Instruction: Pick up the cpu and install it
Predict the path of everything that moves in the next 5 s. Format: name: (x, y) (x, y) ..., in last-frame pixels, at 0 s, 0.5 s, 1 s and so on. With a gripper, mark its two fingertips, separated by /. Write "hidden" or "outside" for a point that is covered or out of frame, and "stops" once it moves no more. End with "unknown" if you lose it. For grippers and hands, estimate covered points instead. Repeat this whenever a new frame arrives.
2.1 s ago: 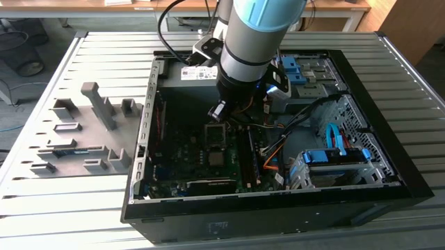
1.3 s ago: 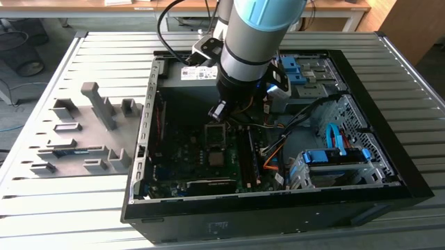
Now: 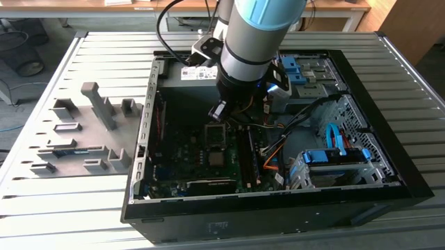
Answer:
metal CPU socket load plate: (216, 135) (216, 135) (216, 136) (216, 136) (216, 137) (216, 138) (216, 141) (216, 157) stops
thin metal socket lever: (227, 135) (227, 135) (227, 135) (227, 135) (227, 136) (227, 137) (227, 137) (227, 139) (227, 142) (227, 144) (227, 146)
gripper: (226, 117)/(226, 117) (226, 117)/(226, 117) (226, 117)/(226, 117) (226, 119)/(226, 119) (226, 121)/(226, 121) (226, 125)/(226, 125) (227, 131)/(227, 131) (227, 135)/(227, 135) (227, 139)/(227, 139) (227, 142)/(227, 142) (226, 145)/(226, 145)

